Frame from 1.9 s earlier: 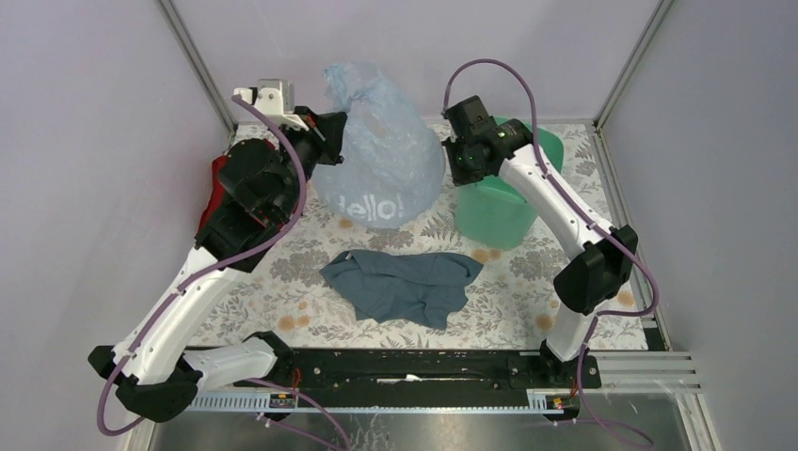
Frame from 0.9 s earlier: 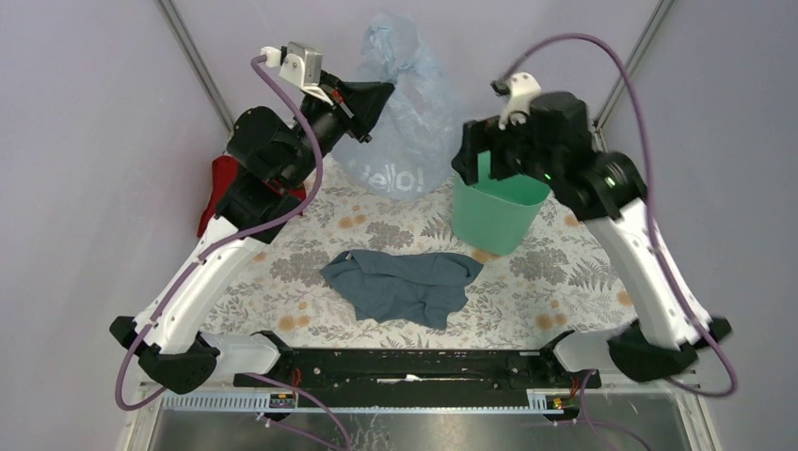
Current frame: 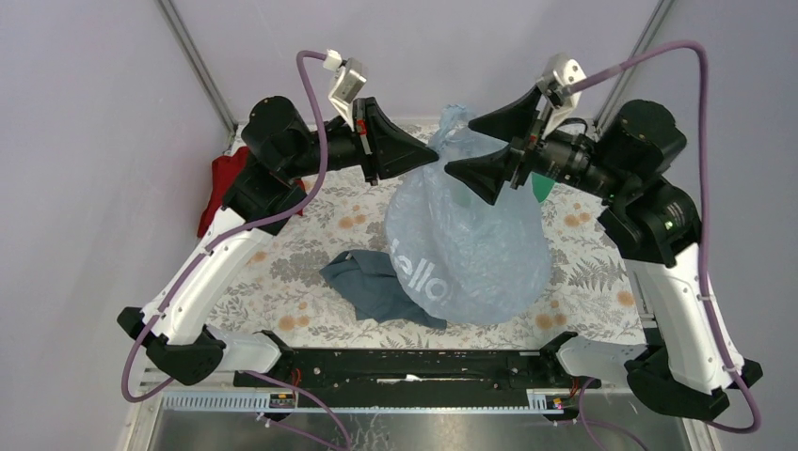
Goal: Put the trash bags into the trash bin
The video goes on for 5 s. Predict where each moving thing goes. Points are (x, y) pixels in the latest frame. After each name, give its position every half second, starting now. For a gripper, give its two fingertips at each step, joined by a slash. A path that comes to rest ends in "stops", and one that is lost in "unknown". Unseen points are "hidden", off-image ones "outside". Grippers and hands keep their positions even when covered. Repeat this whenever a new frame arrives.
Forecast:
translucent blue trash bag: (468, 227) (435, 221) (420, 224) (437, 203) (454, 181) (472, 146) (498, 141) (525, 145) (540, 150) (534, 152) (529, 152)
robot's left gripper: (438, 151)/(438, 151) (438, 158)/(438, 158) (440, 142)/(440, 142) (443, 130)/(445, 134) (386, 109)/(415, 124) (364, 111)/(397, 124) (408, 136)/(437, 147) (474, 152)/(497, 163) (506, 179)/(522, 186) (480, 146)/(510, 163) (496, 183)/(522, 211)
robot's right gripper: (446, 163)/(469, 123) (434, 172)/(451, 127) (420, 169)/(437, 140) (423, 145)/(424, 143) (443, 121)/(443, 121) (526, 51)/(526, 51) (576, 95)/(576, 95) (576, 102)/(576, 102) (576, 101)/(576, 101) (563, 104)/(563, 104) (541, 92)/(541, 92)

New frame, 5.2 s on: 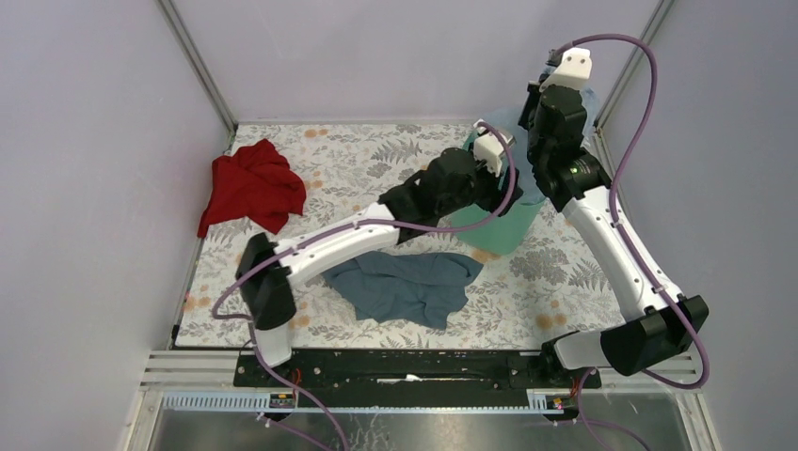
translucent blue trash bag: (529, 152) (519, 163) (506, 182) (501, 189) (504, 188) (507, 186) (509, 182) (510, 175) (509, 169) stops
robot's left gripper: (500, 175)/(520, 190) (489, 171)/(518, 185) (441, 147)/(475, 164) (459, 145)/(485, 152) (482, 148)/(506, 155) (503, 142)/(536, 146) (503, 143)/(522, 144) (509, 140)/(509, 140) (502, 134)/(502, 134) (465, 128)/(465, 128) (419, 123)/(419, 123)
robot's right gripper: (540, 95)/(540, 95) (530, 111)/(530, 111) (497, 142)/(507, 142) (490, 154)/(529, 153) (525, 138)/(561, 143) (547, 121)/(588, 124) (533, 132)/(565, 128) (531, 137)/(567, 129) (539, 139)/(576, 135) (559, 142)/(559, 142) (600, 175)/(600, 175)

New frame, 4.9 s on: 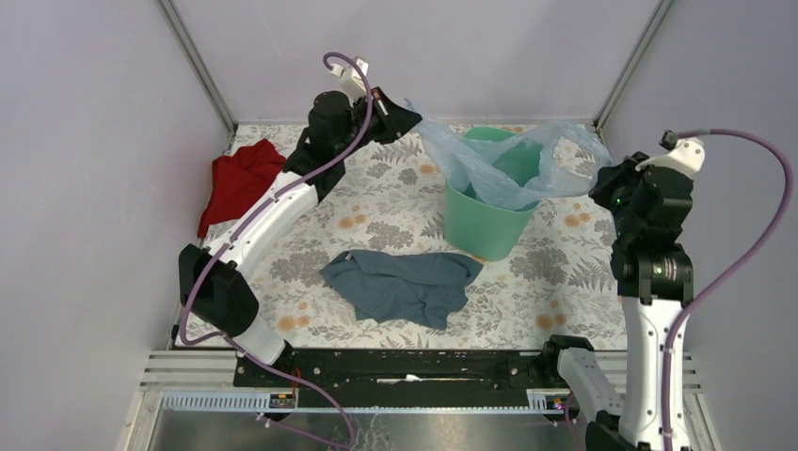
translucent blue trash bag: (505, 168) (496, 174) (494, 174) (494, 173) (497, 176) (501, 177) (502, 182) stops
robot's left gripper: (421, 116)/(421, 116) (416, 149)/(417, 149) (397, 135)/(398, 135) (392, 168)/(418, 158) (433, 183)/(449, 164) (442, 169)/(454, 153) (426, 151)/(426, 151) (416, 185)/(416, 185) (407, 195)/(415, 185) (438, 182)/(442, 160) (429, 165)/(429, 162)
robot's right gripper: (602, 169)/(602, 169) (563, 210)/(563, 210) (587, 222)/(587, 222) (563, 224)/(563, 224) (570, 225)/(570, 225) (574, 228)/(574, 228) (592, 241)/(592, 241) (566, 255)/(566, 255) stops

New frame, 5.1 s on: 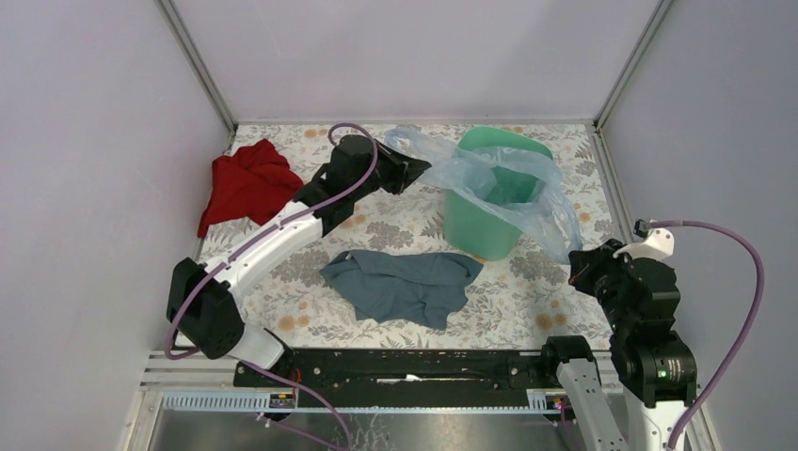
translucent blue trash bag: (500, 186) (497, 194) (495, 194) (491, 194) (492, 195) (495, 189) (494, 176) (494, 166) (499, 163) (498, 169) (494, 171)
robot's left gripper: (428, 164)/(428, 164) (428, 204)/(428, 204) (432, 207)/(433, 207) (409, 207)/(430, 203) (385, 171)/(415, 175) (396, 163)/(423, 175) (429, 145)/(434, 145) (426, 127)/(429, 126) (432, 136)/(433, 135) (426, 177)/(428, 175) (424, 176)/(427, 174)
robot's right gripper: (573, 251)/(573, 251) (578, 249)/(578, 249) (572, 236)/(576, 238) (558, 225)/(589, 237) (553, 196)/(588, 202) (558, 171)/(569, 173) (565, 158)/(566, 158) (561, 143)/(569, 145) (568, 137)/(572, 138) (554, 169)/(568, 175) (570, 174)/(608, 192)

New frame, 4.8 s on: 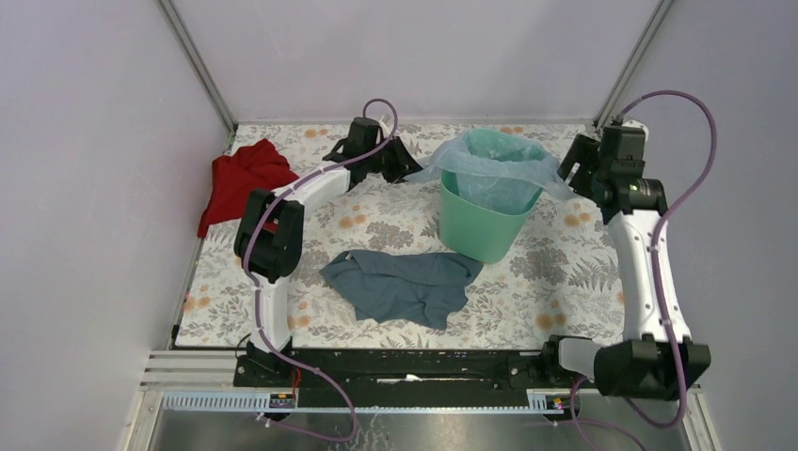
translucent blue trash bag: (494, 171) (494, 172) (494, 172) (494, 171) (494, 171) (494, 171) (497, 172) (493, 183) stops
robot's left gripper: (424, 175)/(426, 173) (422, 185)/(427, 182) (418, 181)/(431, 171) (416, 185)/(428, 176) (416, 186)/(430, 175) (416, 190)/(431, 178) (418, 186)/(423, 182) (413, 208)/(413, 208) (423, 214)/(423, 213) stops
robot's right gripper: (561, 175)/(595, 189) (567, 170)/(599, 195) (561, 182)/(595, 202) (577, 149)/(607, 175) (582, 135)/(610, 163) (572, 154)/(602, 181) (563, 202)/(563, 202) (560, 247)/(560, 247) (553, 239)/(560, 246) (557, 194)/(584, 208) (553, 174)/(559, 178)

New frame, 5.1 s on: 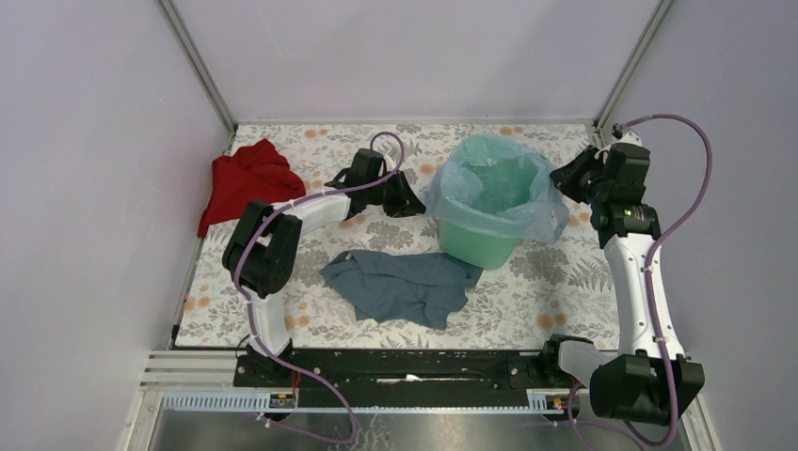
robot's left gripper: (425, 211)/(427, 210) (426, 211)/(428, 210) (428, 212)/(429, 211) (435, 214)/(436, 213) (434, 217)/(436, 216) (436, 215)/(438, 214) (436, 215)/(438, 214) (437, 215)/(438, 214) (440, 219)/(442, 218) (447, 223)/(448, 222) (452, 225)/(455, 223)
robot's right gripper: (554, 173)/(557, 175) (553, 168)/(562, 173) (562, 180)/(579, 189) (560, 190)/(560, 190) (548, 216)/(554, 219) (574, 190)/(598, 203) (553, 182)/(573, 191) (544, 185)/(547, 186) (538, 201)/(538, 201) (546, 199)/(556, 208) (538, 149)/(571, 159)

